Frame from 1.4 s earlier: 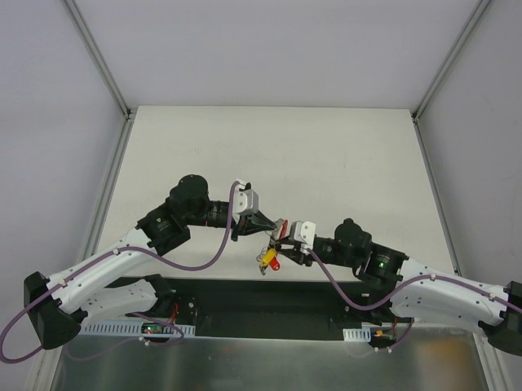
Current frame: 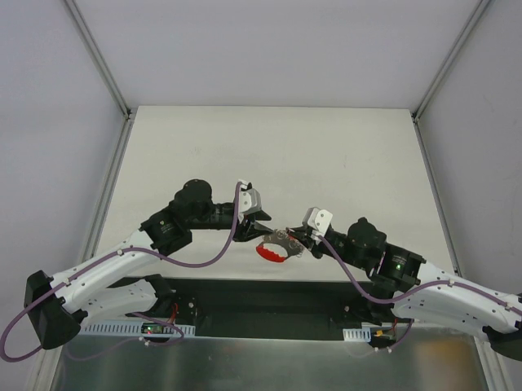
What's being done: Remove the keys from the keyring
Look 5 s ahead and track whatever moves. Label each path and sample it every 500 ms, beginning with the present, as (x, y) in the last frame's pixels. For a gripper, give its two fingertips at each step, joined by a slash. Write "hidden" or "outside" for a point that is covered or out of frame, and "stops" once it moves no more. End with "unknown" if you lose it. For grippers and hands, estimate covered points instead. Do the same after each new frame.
metal keyring holder with red handle: (280, 246) (284, 235) (283, 231) (284, 227) (281, 225) (282, 225) (280, 227) (280, 230) (282, 234) (279, 239) (267, 217)
robot's left gripper: (272, 219)/(274, 230) (273, 222)/(274, 235) (281, 236)/(282, 243) (282, 222)/(285, 231) (283, 215)/(286, 224) (283, 213)/(286, 221) (284, 215)/(286, 220) (284, 218)/(284, 219) (279, 224)/(279, 225) (278, 225)/(278, 226) (261, 206)/(262, 206)
robot's right gripper: (288, 231)/(289, 231) (290, 224)/(291, 224) (289, 217)/(289, 216) (289, 217)/(289, 216) (288, 218)/(288, 218) (287, 219)/(288, 218) (287, 220)/(288, 219) (292, 221)/(292, 220) (288, 225)/(288, 224) (280, 232)/(281, 232) (302, 215)/(303, 215)

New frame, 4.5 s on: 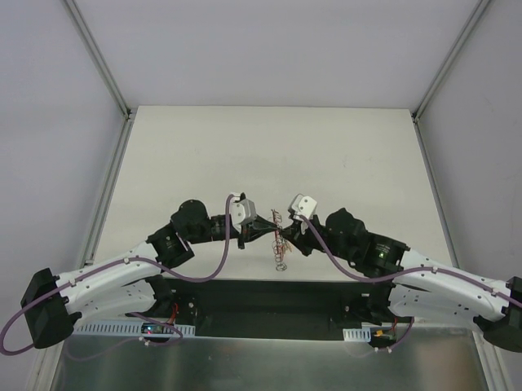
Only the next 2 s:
metal keyring holder with red handle: (279, 239) (267, 217) (239, 202) (234, 203) (234, 206)
key with black tag: hidden (306, 213) (325, 206) (330, 209) (329, 210)
robot's left gripper: (278, 226)/(278, 226) (262, 206)/(263, 207) (233, 189)/(233, 189) (218, 190)/(224, 192) (216, 168)/(238, 182)
robot's right gripper: (280, 232)/(281, 232) (301, 216)/(302, 215) (332, 192)/(333, 192) (316, 196)/(342, 197) (326, 188)/(354, 183)

